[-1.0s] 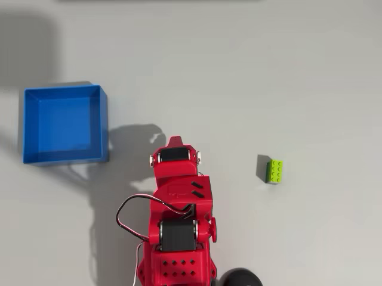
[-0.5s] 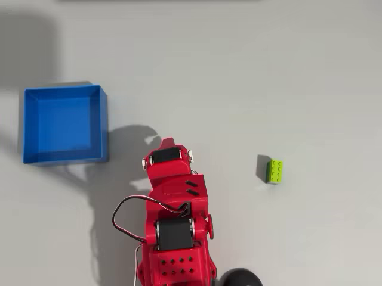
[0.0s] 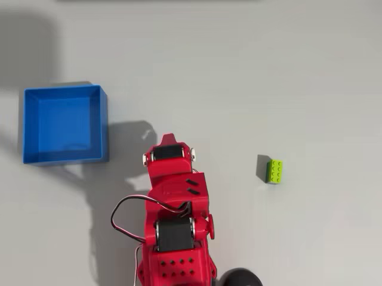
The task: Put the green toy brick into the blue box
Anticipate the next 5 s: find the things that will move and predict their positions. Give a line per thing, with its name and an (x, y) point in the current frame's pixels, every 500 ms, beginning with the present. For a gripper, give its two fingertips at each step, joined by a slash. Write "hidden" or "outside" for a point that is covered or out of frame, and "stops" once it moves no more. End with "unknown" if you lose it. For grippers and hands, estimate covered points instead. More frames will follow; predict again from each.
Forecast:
red robot gripper: (168, 134)/(169, 138) (172, 117)/(172, 121) (204, 100)/(203, 104) (268, 102)/(265, 107) (298, 148)/(293, 153) (292, 157)/(276, 173) (288, 161)/(267, 181) (283, 162)/(267, 180) (280, 164)/(269, 178) (253, 151)/(246, 164) (210, 129)/(206, 143)

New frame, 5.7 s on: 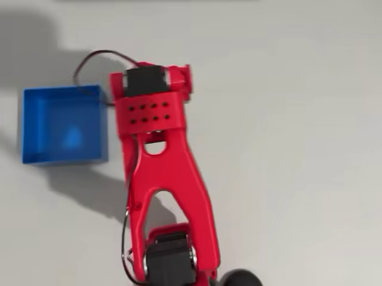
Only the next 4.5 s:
red robot gripper: (149, 98)/(152, 113) (88, 111)/(95, 124) (68, 121)/(77, 133) (71, 119)/(81, 132) (76, 115)/(89, 133) (108, 118)/(117, 131) (141, 122)/(145, 130) (168, 127)/(168, 131) (175, 136)/(175, 140) (178, 138)/(178, 142)

